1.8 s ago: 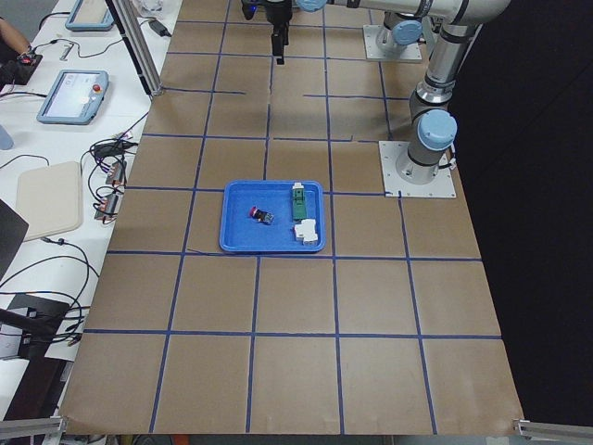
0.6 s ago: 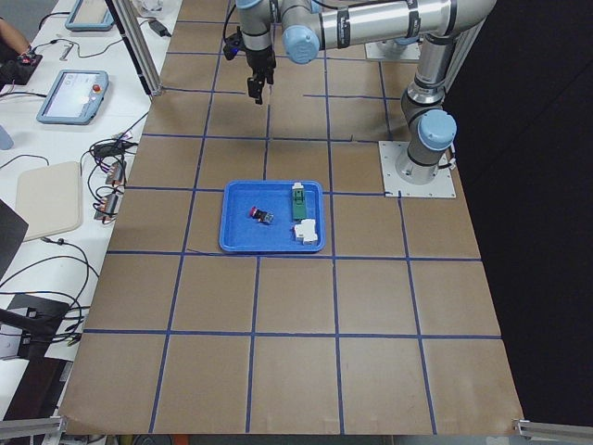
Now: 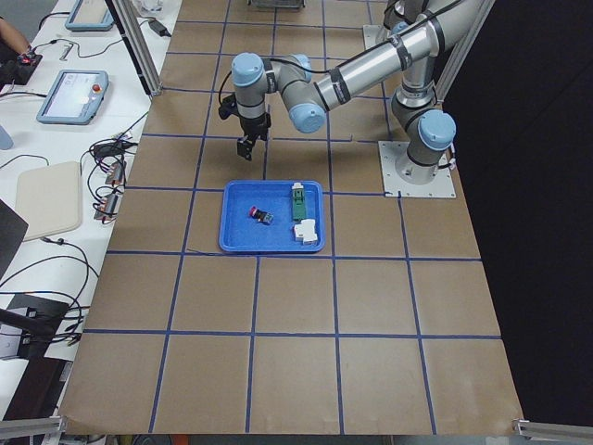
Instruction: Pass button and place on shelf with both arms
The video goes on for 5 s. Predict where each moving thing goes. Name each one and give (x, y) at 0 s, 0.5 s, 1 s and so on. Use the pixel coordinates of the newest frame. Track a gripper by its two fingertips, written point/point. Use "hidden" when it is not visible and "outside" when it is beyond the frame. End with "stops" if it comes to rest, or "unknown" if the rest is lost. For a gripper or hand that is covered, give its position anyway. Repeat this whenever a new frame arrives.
red-capped black push button: (261, 215) (261, 215) (261, 215) (261, 215) (258, 204) (251, 170) (250, 129) (257, 92) hidden hidden hidden
black two-finger gripper: (248, 160)/(264, 141) (249, 188)/(266, 168) (251, 215)/(268, 195) (253, 227)/(266, 211) (254, 211)/(261, 202) (249, 175)/(254, 167) (249, 134)/(252, 127) (258, 87)/(260, 81) (264, 54)/(266, 48) (270, 26)/(273, 20) (277, 12)/(280, 7)

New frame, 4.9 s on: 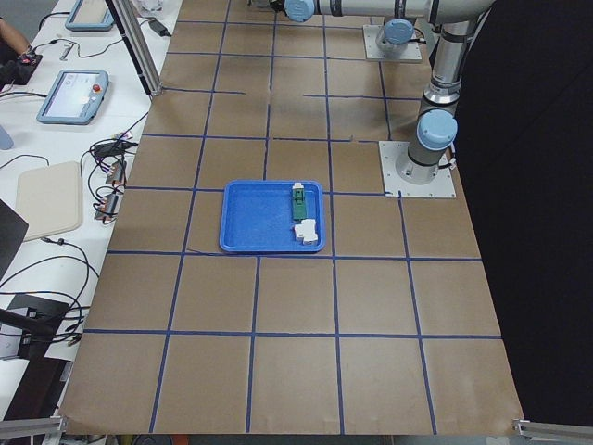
black two-finger gripper: (277, 12)/(280, 7) outside outside outside outside outside outside (280, 25)/(307, 16) (276, 44)/(301, 31) (281, 56)/(296, 40) (287, 66)/(291, 47)

